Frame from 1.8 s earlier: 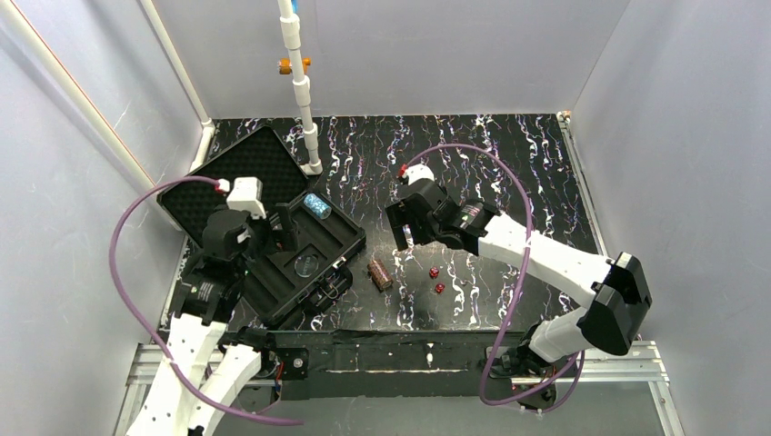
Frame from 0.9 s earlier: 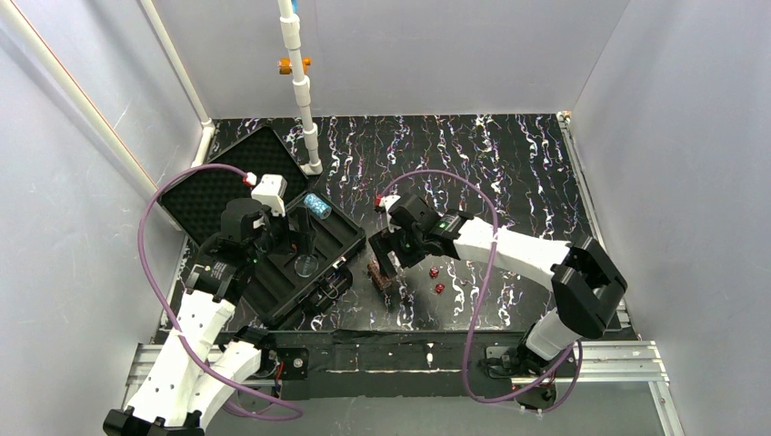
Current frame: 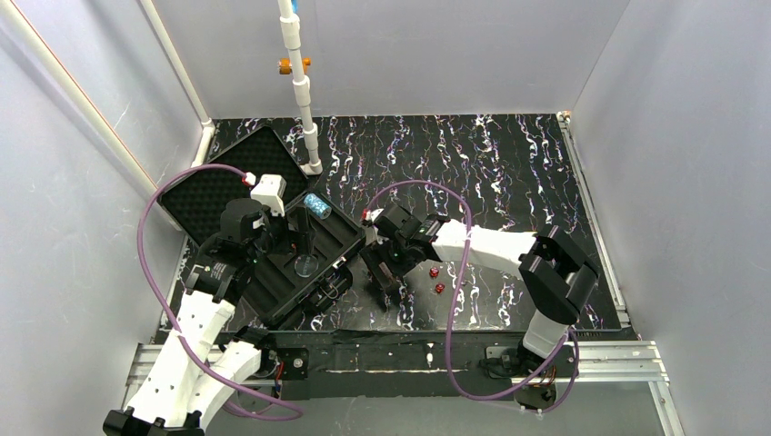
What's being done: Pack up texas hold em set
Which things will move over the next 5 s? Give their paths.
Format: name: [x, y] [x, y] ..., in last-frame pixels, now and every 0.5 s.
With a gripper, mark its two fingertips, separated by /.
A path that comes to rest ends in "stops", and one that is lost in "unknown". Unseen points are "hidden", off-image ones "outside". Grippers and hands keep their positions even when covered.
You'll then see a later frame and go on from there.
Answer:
brown poker chip stack: [379, 275] [379, 275] [379, 275] [381, 275] [383, 276] [386, 276] hidden hidden hidden [342, 220] [340, 221]
robot's left gripper: [280, 224]/[314, 230] [280, 224]/[314, 230] [280, 224]/[313, 230] [280, 224]/[313, 230] [280, 224]/[313, 230] [280, 224]/[313, 230] [275, 223]/[309, 228] [267, 222]/[302, 226] [253, 222]/[290, 223] stops
robot's right gripper: [377, 285]/[401, 267] [377, 288]/[400, 272] [376, 290]/[398, 273] [369, 281]/[391, 266] [374, 278]/[389, 267] [380, 277]/[392, 266] [372, 257]/[385, 245] [355, 230]/[367, 218] [338, 229]/[350, 217] [334, 222]/[345, 211] [329, 223]/[341, 213]

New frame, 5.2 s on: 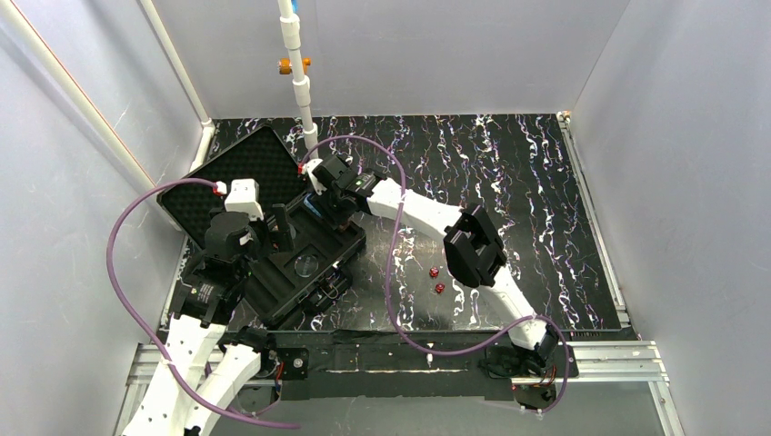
robot's right gripper: [329, 223]/[340, 212] [326, 222]/[338, 211] [321, 222]/[344, 203] [345, 214]/[358, 204] [348, 225]/[357, 219] [340, 227]/[348, 221] [331, 220]/[339, 214] [337, 223]/[348, 214] [346, 229]/[351, 225] [339, 229]/[345, 225] [337, 228]/[347, 219]

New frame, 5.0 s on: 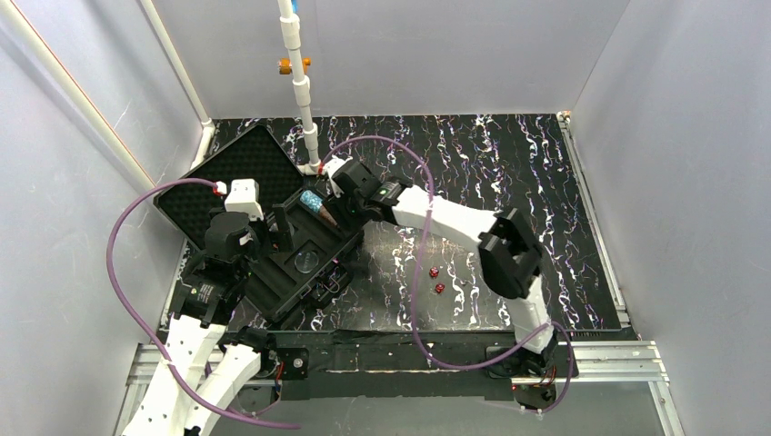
robot's right gripper: [341, 226]/[359, 211] [393, 236]/[418, 222] [423, 261]/[450, 249] [420, 263]/[446, 252] [426, 274]/[446, 265] [427, 276]/[442, 269] [431, 274]/[438, 271] [419, 257]/[425, 254] [389, 228]/[396, 226] [361, 216]/[367, 214] [347, 222]/[353, 219]

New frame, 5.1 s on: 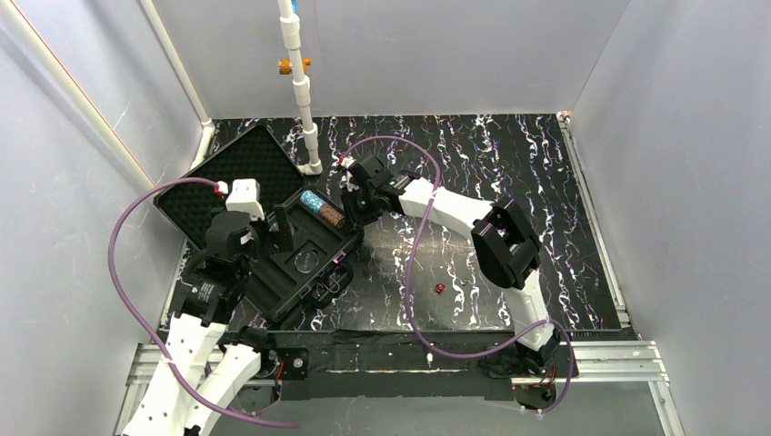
robot's right gripper: [347, 228]/[353, 225] [343, 226]/[349, 224] [337, 225]/[351, 220] [340, 216]/[360, 208] [373, 219]/[399, 208] [407, 229]/[442, 222] [423, 252]/[454, 251] [432, 280]/[454, 278] [432, 285]/[449, 283] [435, 289]/[447, 288] [436, 290]/[445, 289]

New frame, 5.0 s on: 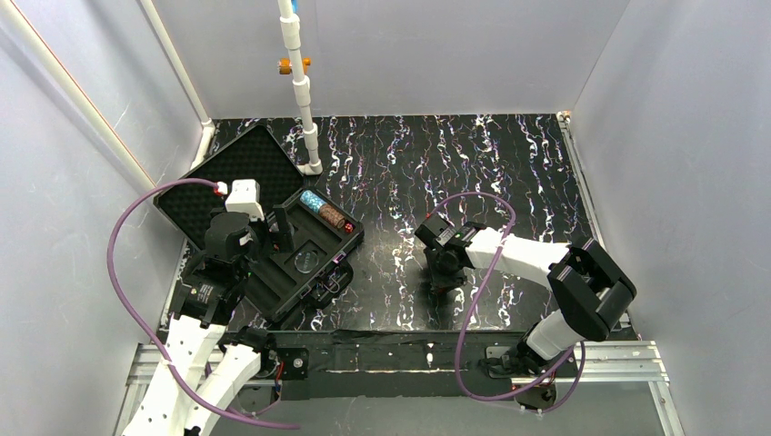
red die: [440, 288] hidden hidden hidden hidden hidden hidden hidden hidden hidden [343, 230]
robot's right gripper: [436, 290]/[445, 289] [435, 291]/[444, 289] [422, 279]/[431, 277] [408, 265]/[416, 263] [382, 248]/[391, 247] [347, 236]/[355, 234] [341, 235]/[350, 233] [341, 229]/[349, 227] [338, 229]/[354, 225] [350, 221]/[368, 215] [351, 222]/[367, 215]

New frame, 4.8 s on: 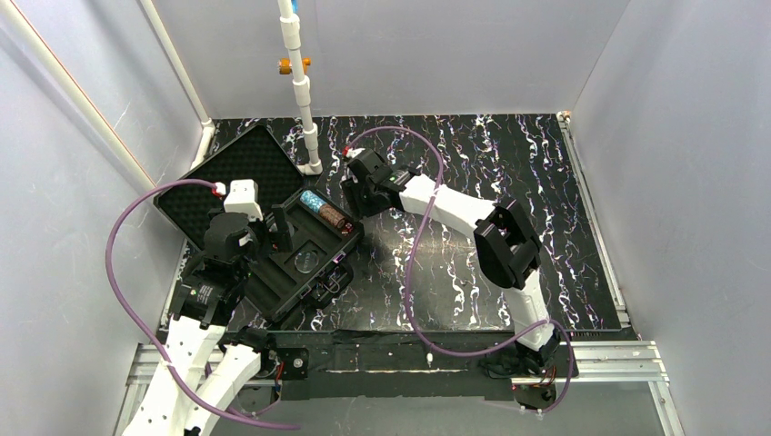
brown poker chip stack: [333, 216] [333, 216] [333, 216] [333, 216] [336, 217] [350, 224] [364, 227] [383, 222] [386, 208] [382, 201] [381, 200]
red die: [348, 226] [348, 226] [348, 226] [348, 226] [351, 228] [364, 235] [378, 239] [399, 231] [403, 214] [398, 206] [398, 205]
red die: [343, 230] [343, 230] [343, 230] [343, 230] [346, 232] [361, 240] [374, 244] [397, 236] [400, 219] [397, 211] [396, 210]
black poker case: [263, 224] [263, 224] [263, 224] [263, 224] [266, 225] [282, 228] [297, 232] [323, 232] [331, 225] stops
robot's right gripper: [353, 216]/[370, 209] [351, 223]/[366, 216] [351, 227]/[363, 221] [352, 227]/[360, 223] [354, 226]/[362, 222] [375, 238]/[382, 234] [390, 239]/[398, 236] [413, 229]/[420, 226] [409, 207]/[415, 203] [404, 202]/[414, 197] [413, 182]/[441, 173]

